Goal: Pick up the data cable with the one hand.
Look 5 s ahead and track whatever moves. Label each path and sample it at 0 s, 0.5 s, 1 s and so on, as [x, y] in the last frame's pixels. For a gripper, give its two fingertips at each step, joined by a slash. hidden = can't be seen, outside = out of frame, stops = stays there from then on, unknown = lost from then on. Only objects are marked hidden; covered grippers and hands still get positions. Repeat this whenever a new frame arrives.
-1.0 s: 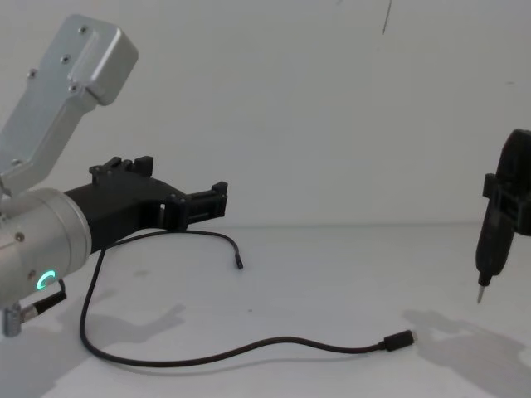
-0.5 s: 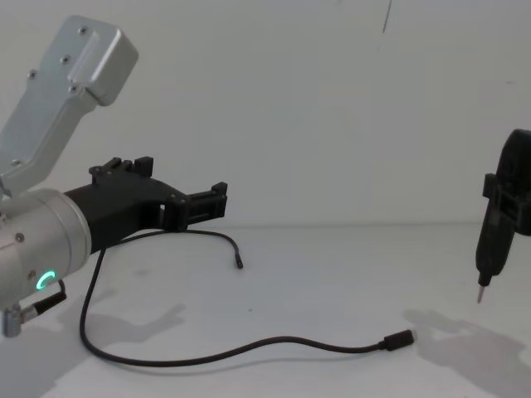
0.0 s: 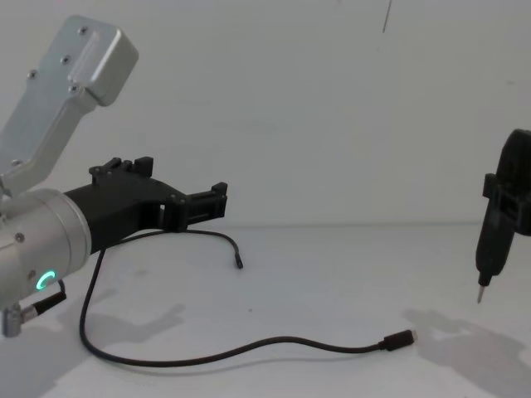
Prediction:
left gripper: [146, 164]/[222, 190] [146, 164]/[222, 190] [150, 165]/[225, 192] [173, 176]/[241, 211] [192, 205]/[247, 245] [211, 231]/[256, 276] [231, 253]/[272, 302] [250, 274]/[287, 328] [257, 289]/[285, 333] [261, 302]/[279, 332] [265, 315]/[272, 332]

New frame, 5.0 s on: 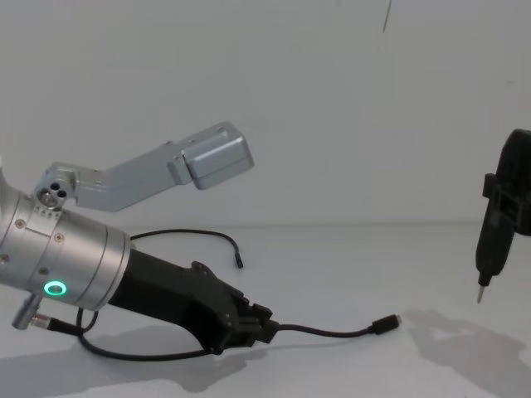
black data cable: [203, 308] [203, 300] [208, 285] [203, 263] [198, 252] [197, 248] stops
black voltage tester pen: [503, 211] [504, 197] [509, 163] [508, 126] [491, 89] [459, 88] [441, 95] [434, 102] [428, 108] [425, 112] [424, 114]
left gripper: [265, 315]/[272, 332] [266, 309]/[269, 316] [265, 283]/[268, 289] [249, 249]/[251, 255] [238, 232]/[241, 238] [234, 227]/[237, 233] stops
right gripper: [500, 198]/[489, 186] [503, 184]/[491, 172] [508, 147]/[495, 138] [509, 105]/[496, 99] [491, 64]/[480, 61] [456, 64]/[448, 62] [436, 71]/[429, 69] [428, 79]/[422, 77] [423, 85]/[417, 82] [420, 88]/[414, 85] [418, 90]/[412, 88]

